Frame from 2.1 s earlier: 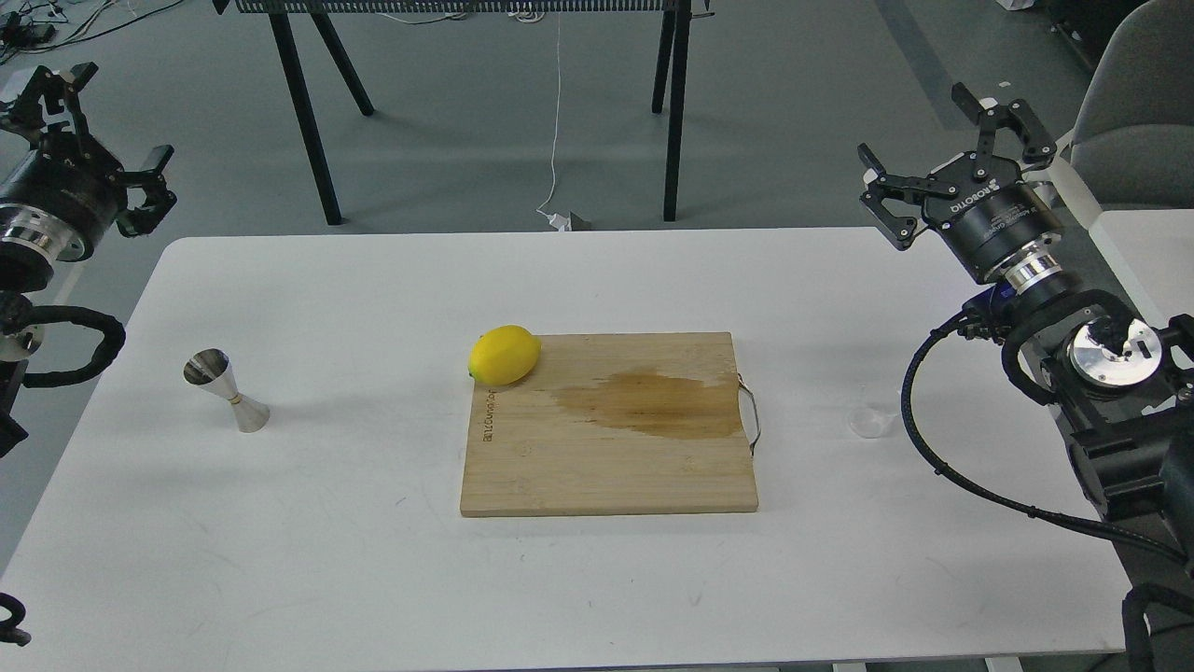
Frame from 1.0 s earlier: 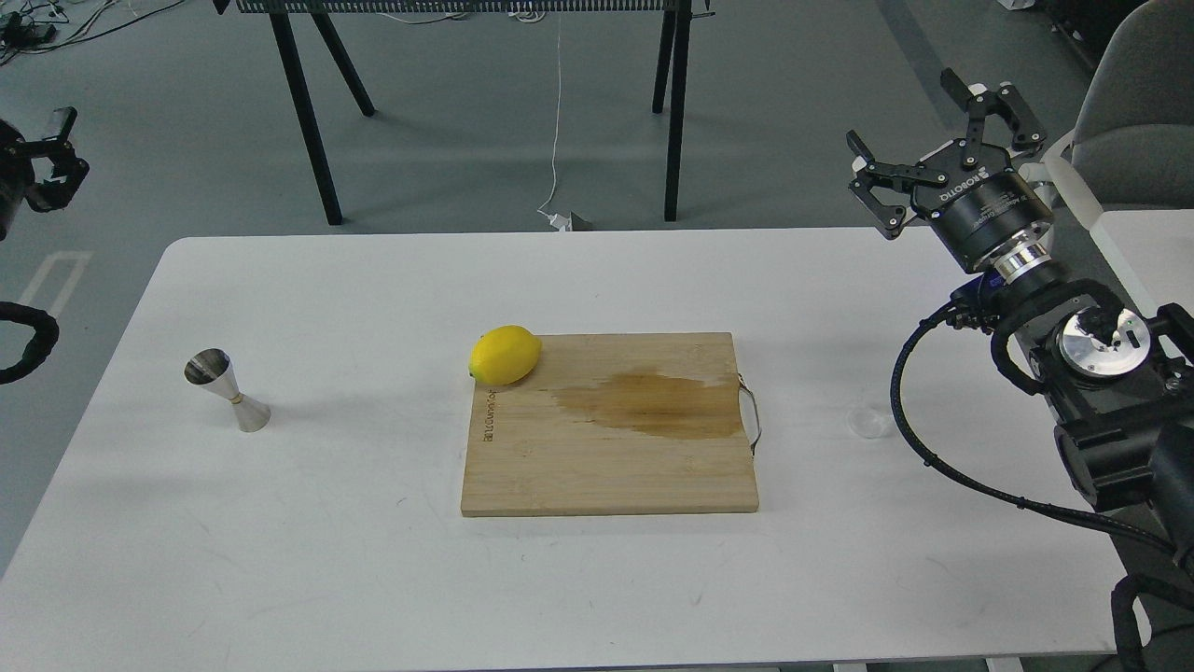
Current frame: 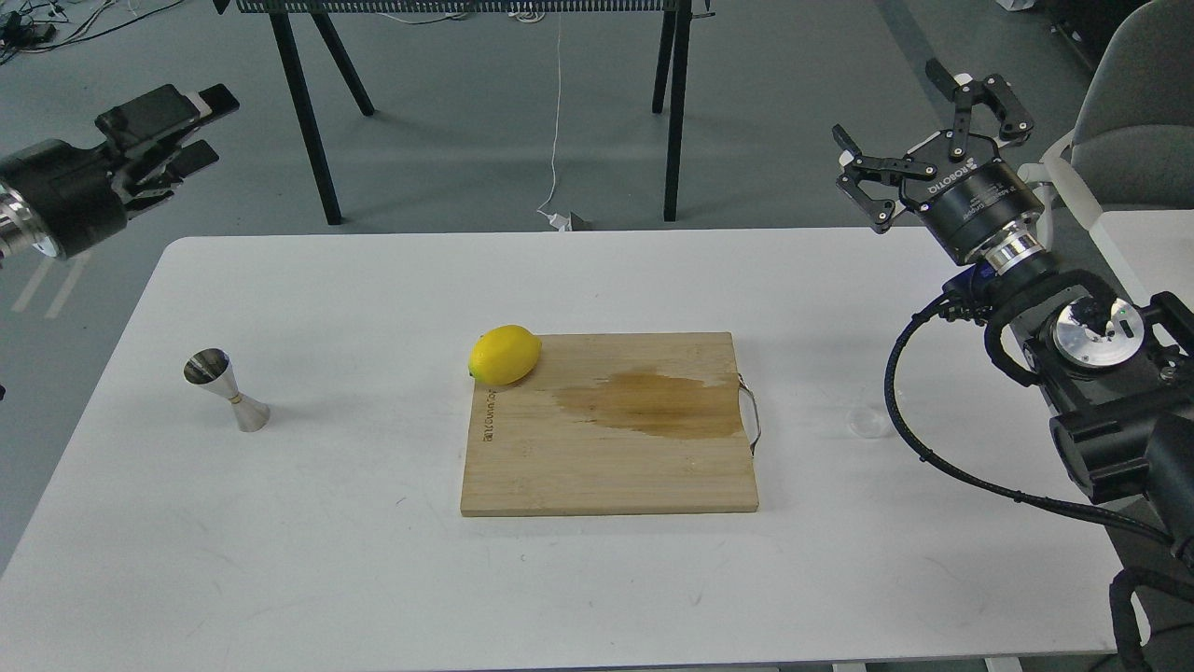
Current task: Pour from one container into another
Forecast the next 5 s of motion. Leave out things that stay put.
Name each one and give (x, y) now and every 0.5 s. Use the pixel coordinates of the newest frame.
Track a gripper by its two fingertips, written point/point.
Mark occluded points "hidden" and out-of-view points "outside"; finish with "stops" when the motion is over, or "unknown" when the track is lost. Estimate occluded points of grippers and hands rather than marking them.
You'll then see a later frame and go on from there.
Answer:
robot's left gripper: (231, 114)/(203, 155) (174, 157)/(120, 174) (200, 205)/(135, 209) (212, 261)/(141, 261) (213, 285)/(143, 288) (206, 313)/(136, 319) (237, 314)/(170, 322) (241, 326)/(176, 335) (240, 338)/(175, 348) (251, 349)/(187, 360) (250, 353)/(186, 366)

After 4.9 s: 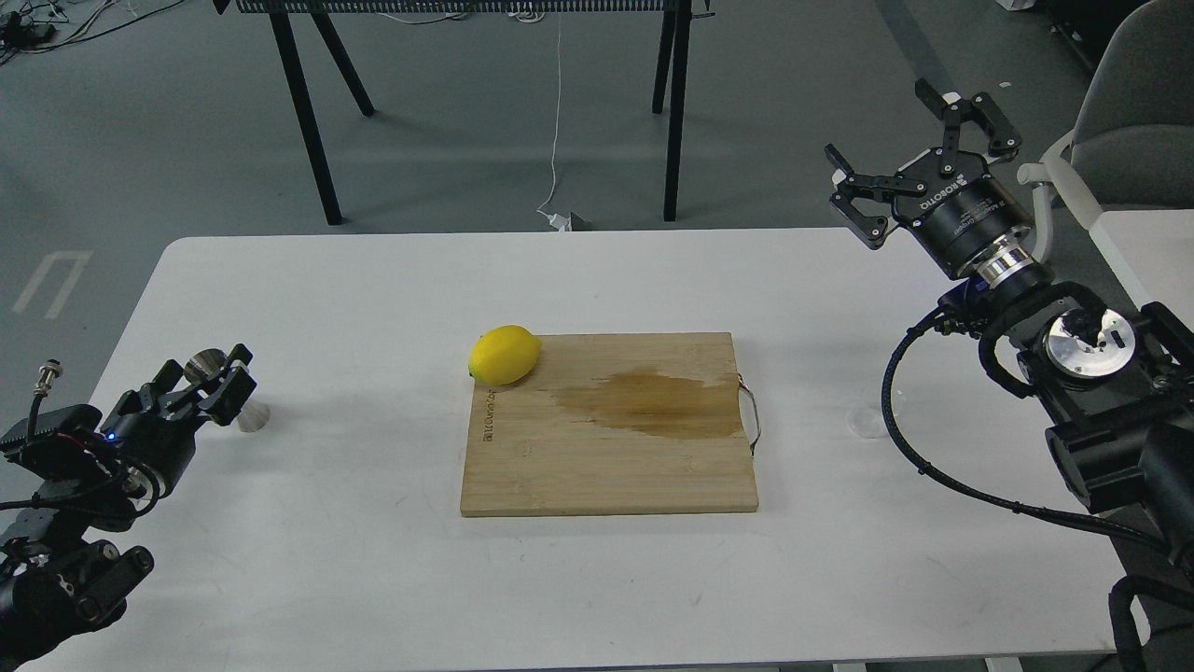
robot's left gripper: (247, 353)/(183, 365) (251, 359)/(187, 373) (260, 363)/(197, 377) (262, 368)/(199, 382) (263, 379)/(203, 391) (261, 385)/(204, 397) (252, 385)/(199, 396) (251, 385)/(202, 395) (255, 389)/(213, 397) stops

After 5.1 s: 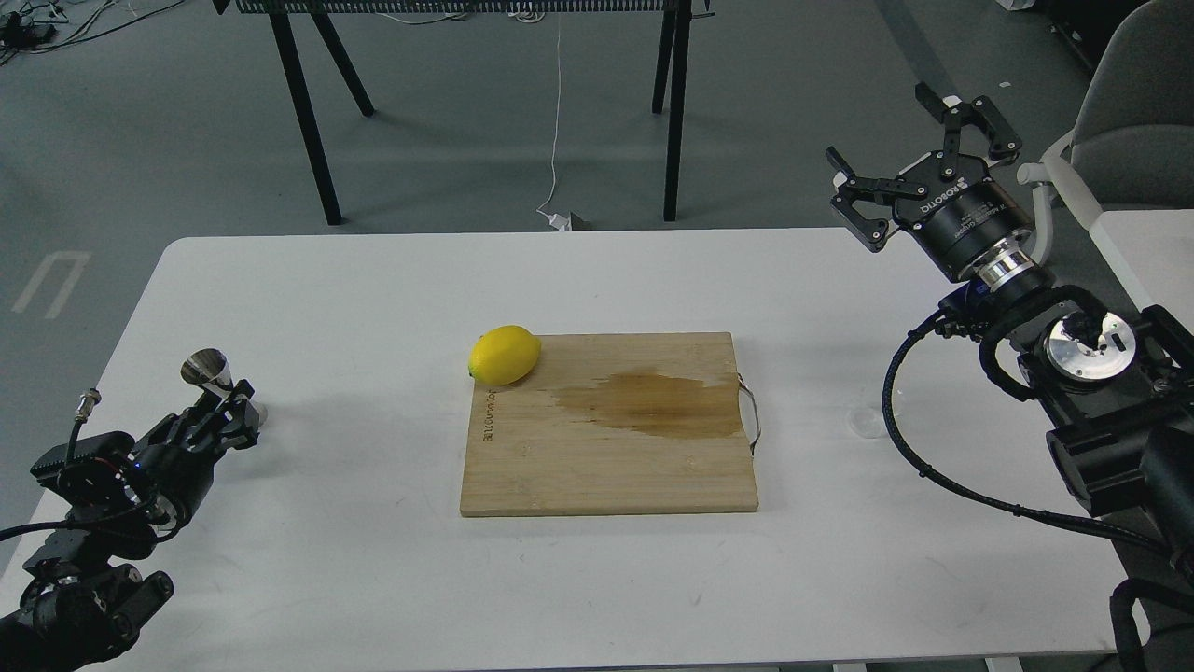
steel jigger: (224, 388) (220, 388) (218, 388) (215, 386) (215, 383) (236, 321) (259, 255) (301, 191) (438, 171) (563, 226) (610, 287)
robot's left gripper: (249, 388)/(222, 393) (246, 389)/(226, 392) (243, 389)/(229, 392) (238, 388)/(223, 390) (239, 386)/(225, 388) (242, 354)/(228, 356) (266, 284)/(252, 284) (333, 198)/(319, 196) (477, 162)/(463, 158) (601, 241)/(589, 234) (629, 310)/(618, 300)
robot's right gripper: (919, 89)/(836, 146) (919, 89)/(837, 147) (919, 90)/(836, 147) (919, 91)/(836, 148) (918, 91)/(836, 148) (920, 87)/(837, 144) (936, 73)/(852, 129) (941, 89)/(862, 142) (928, 108)/(852, 161) (942, 107)/(866, 159) (944, 83)/(866, 135)

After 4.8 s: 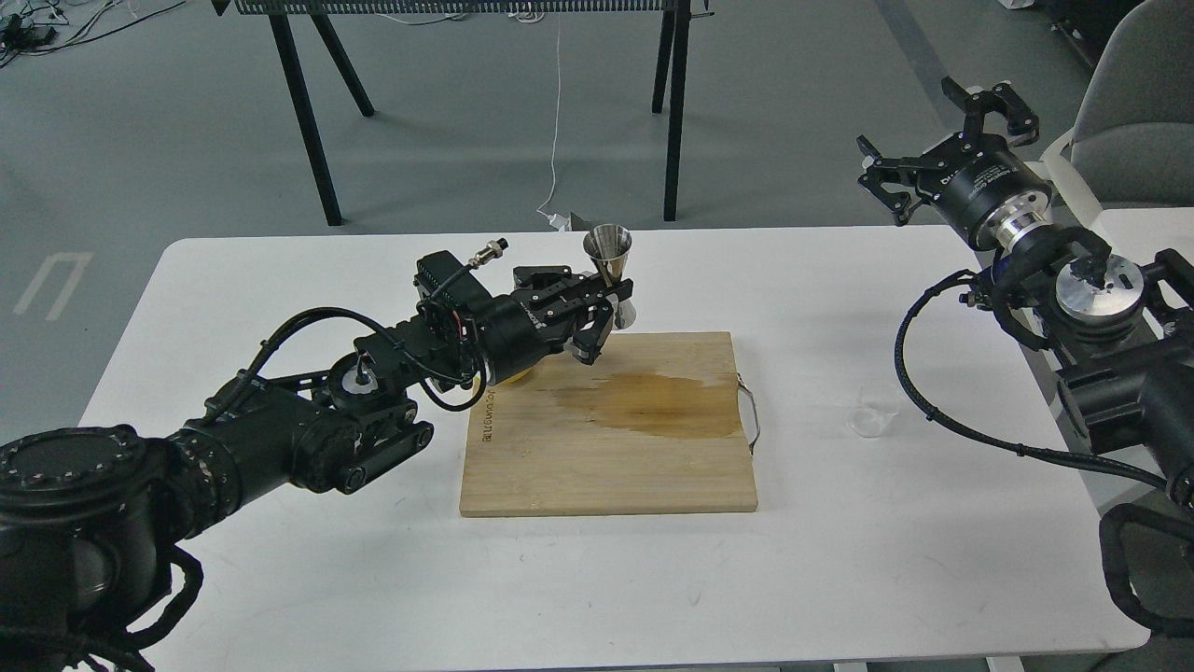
steel jigger: (612, 273) (607, 320) (602, 364) (607, 373) (608, 374) (610, 372) (604, 373) (598, 375) (599, 380) stops
robot's left gripper: (629, 285)/(619, 275) (624, 336)/(614, 326) (614, 381)/(604, 371) (626, 391)/(617, 380) (622, 388)/(612, 378) (625, 387)/(614, 376) (620, 387)/(609, 376) (613, 387)/(601, 376) (613, 395)/(601, 384) (616, 397)/(600, 383) (623, 402)/(601, 381)
robot's right gripper: (946, 84)/(868, 136) (943, 73)/(864, 126) outside/(868, 43) stops

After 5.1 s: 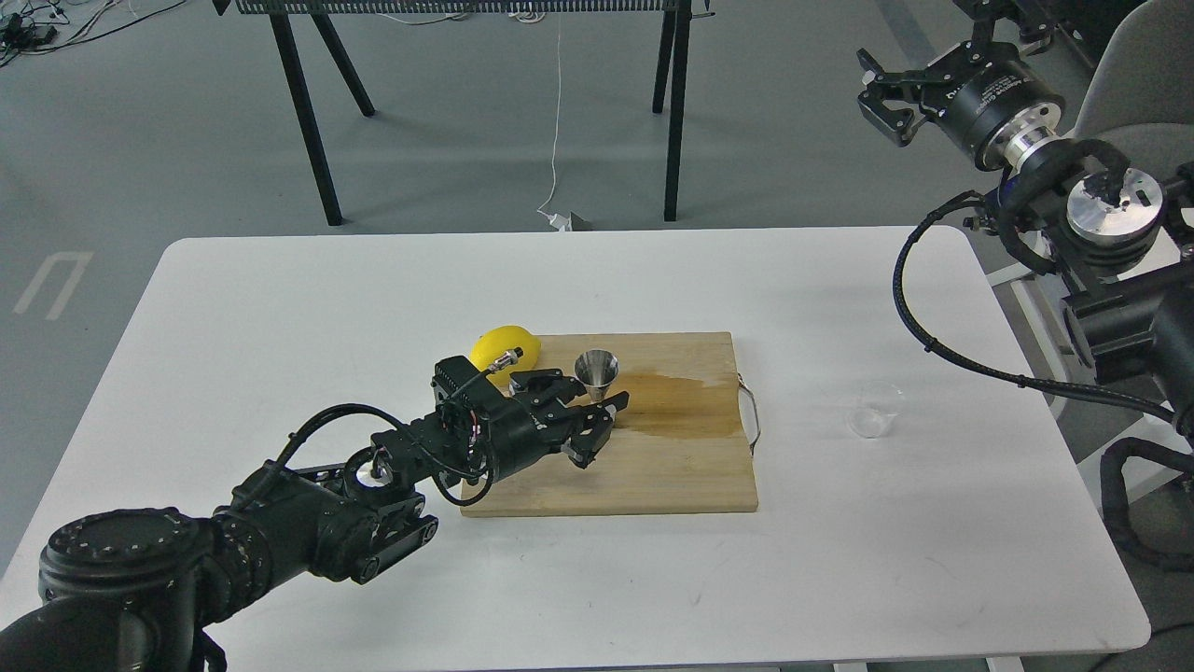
robot's left gripper: (627, 404)/(604, 382) (631, 408)/(601, 380) (628, 409)/(598, 381) (607, 411)/(577, 383) (597, 415)/(566, 388) (570, 414)/(538, 386) (456, 367)/(420, 350) (406, 324)/(370, 323) (319, 190)/(315, 236) (168, 60)/(224, 138) (171, 76)/(227, 153)
robot's right gripper: outside/(868, 49) outside/(866, 50) outside/(866, 50) outside/(866, 50) outside/(865, 53) outside/(866, 57) outside/(863, 60) (927, 5)/(844, 65) (875, 23)/(799, 90) (882, 31)/(806, 99) (954, 23)/(864, 75)

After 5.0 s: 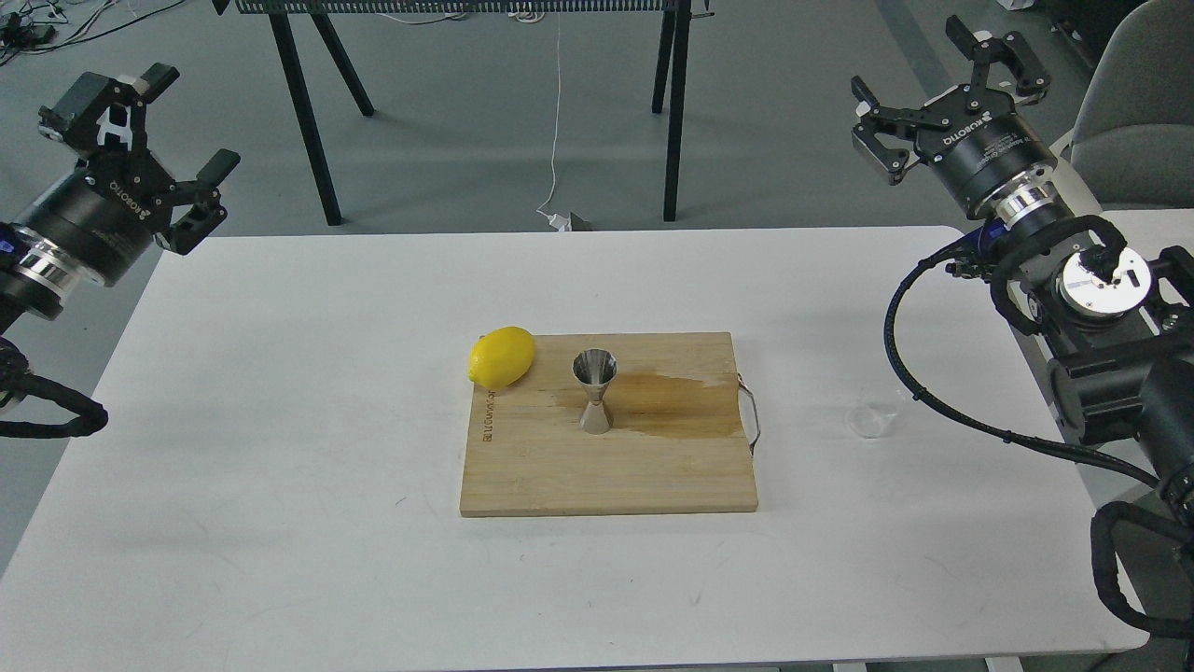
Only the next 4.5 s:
robot's left gripper: (172, 77)/(228, 154) (221, 130)/(269, 202) (247, 157)/(293, 226) (255, 171)/(300, 238) (256, 181)/(299, 247) (256, 182)/(300, 248) (257, 187)/(300, 252) stops
robot's right gripper: (958, 23)/(868, 74) (1022, 125)/(936, 144) (1038, 272)/(960, 276) (1012, 331)/(938, 332) (977, 362)/(906, 364) (962, 376)/(892, 379) (935, 382)/(867, 388) (923, 393)/(857, 399) (915, 396)/(850, 402) (910, 401)/(846, 407)

